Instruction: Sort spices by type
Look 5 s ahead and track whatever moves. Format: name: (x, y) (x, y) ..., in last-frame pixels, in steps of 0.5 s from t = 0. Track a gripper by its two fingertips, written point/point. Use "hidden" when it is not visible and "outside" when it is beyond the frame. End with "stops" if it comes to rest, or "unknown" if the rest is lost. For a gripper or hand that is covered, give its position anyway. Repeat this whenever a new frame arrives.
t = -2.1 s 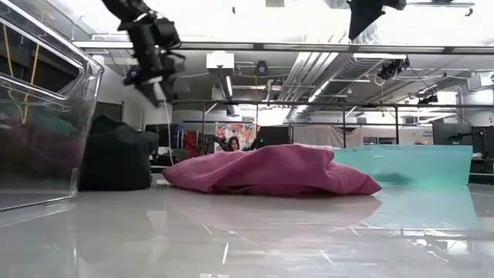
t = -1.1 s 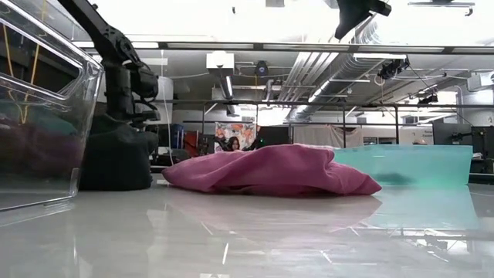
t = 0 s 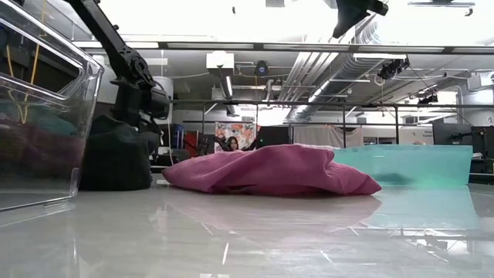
orange-red spice packet: hidden hidden hidden hidden (316, 73) (334, 78) (353, 82) (377, 93) (405, 125) (400, 141) (392, 145)
robot's left gripper: (103, 167)/(118, 172) (114, 168)/(115, 168) (156, 105)/(156, 105) (250, 86)/(250, 86) (300, 74)/(300, 74) (298, 68)/(298, 68) (296, 70)/(298, 70) (261, 105)/(263, 104) (254, 43)/(256, 39) (239, 2)/outside (237, 6)/(238, 2)
robot's right gripper: (336, 37)/(336, 37) (336, 37)/(336, 37) (337, 36)/(337, 36) (332, 40)/(336, 44) (329, 40)/(341, 52) (314, 44)/(326, 58) (322, 56)/(323, 57) (399, 87)/(399, 87) (404, 118)/(404, 118) (405, 138)/(404, 138) (392, 140)/(382, 142)

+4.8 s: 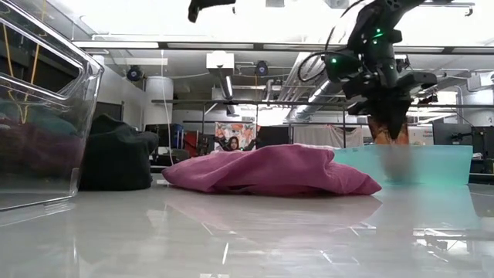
green-lidded herb jar: hidden hidden hidden hidden hidden hidden hidden (207, 104) (256, 66) (339, 23) (426, 16)
robot's left gripper: (237, 4)/outside (236, 8)/(237, 4) (223, 25)/(225, 22) (154, 91)/(160, 88) (123, 115)/(139, 113) (114, 133)/(129, 134) (114, 146)/(128, 148) (159, 133)/(167, 132) (254, 55)/(258, 45) (324, 36)/(328, 18) (403, 14)/outside
robot's right gripper: (391, 140)/(388, 141) (387, 134)/(371, 136) (351, 95)/(345, 94) (348, 60)/(349, 68) (353, 58)/(355, 70) (348, 54)/(350, 67) (349, 54)/(351, 67) (373, 32)/(376, 49) (414, 22)/(419, 46) outside outside

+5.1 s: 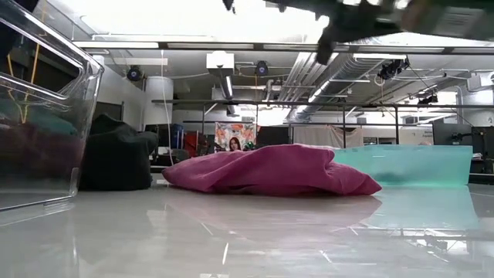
green-lidded herb jar: (444, 17) (489, 42) hidden hidden (485, 97) hidden hidden hidden hidden hidden hidden
orange plastic container: hidden hidden hidden hidden hidden (491, 145) (490, 145) (490, 145) (490, 145) (490, 145) (485, 159)
robot's left gripper: (423, 21)/outside outside outside outside outside outside outside (450, 84)/(488, 59) (376, 17)/(380, 6) outside (233, 7)/(233, 7)

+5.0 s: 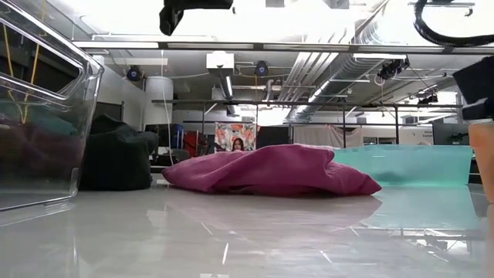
green-lidded herb jar: hidden hidden (482, 89) (475, 104) (469, 107) (469, 107) (467, 107) (467, 111) (475, 124) (481, 135) (480, 135)
orange plastic container: (485, 159) (485, 159) (485, 159) (477, 161) (471, 162) (470, 162) (468, 162) stops
robot's left gripper: (233, 7)/(233, 7) outside outside (324, 25)/(324, 24) (411, 84)/(411, 84) (405, 114)/(405, 114) (418, 103)/(418, 103) (423, 100)/(423, 100) (422, 95)/(422, 95) (318, 53)/(318, 53) (279, 97)/(279, 97)
robot's right gripper: outside outside outside (468, 122)/(474, 134) (448, 121)/(453, 130) (448, 122)/(453, 130) (443, 121)/(448, 130) (439, 121)/(447, 132) (439, 118)/(448, 130) (448, 17)/(450, 45) outside

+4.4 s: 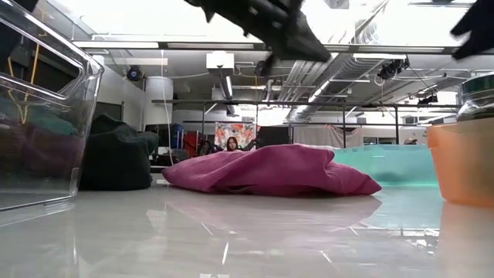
green-lidded herb jar: (482, 135) (480, 135) (479, 136) (475, 136) (470, 137) (472, 137) (473, 137) (476, 138) stops
robot's left gripper: (332, 65)/(332, 65) (279, 81)/(279, 81) (293, 120)/(293, 120) (294, 119)/(294, 119) (290, 104)/(290, 104) (283, 88)/(283, 88) outside outside outside outside outside
robot's right gripper: (444, 37)/(448, 59) outside outside outside outside (471, 23)/(471, 23) (386, 99)/(386, 99) (393, 145)/(393, 145) (416, 152)/(416, 152) (403, 151)/(403, 151) (417, 147)/(417, 147)

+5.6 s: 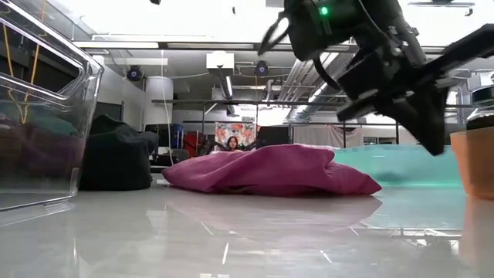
robot's right gripper: (433, 155)/(433, 155) (441, 3)/(441, 3) outside outside outside outside outside outside outside outside outside/(491, 42)

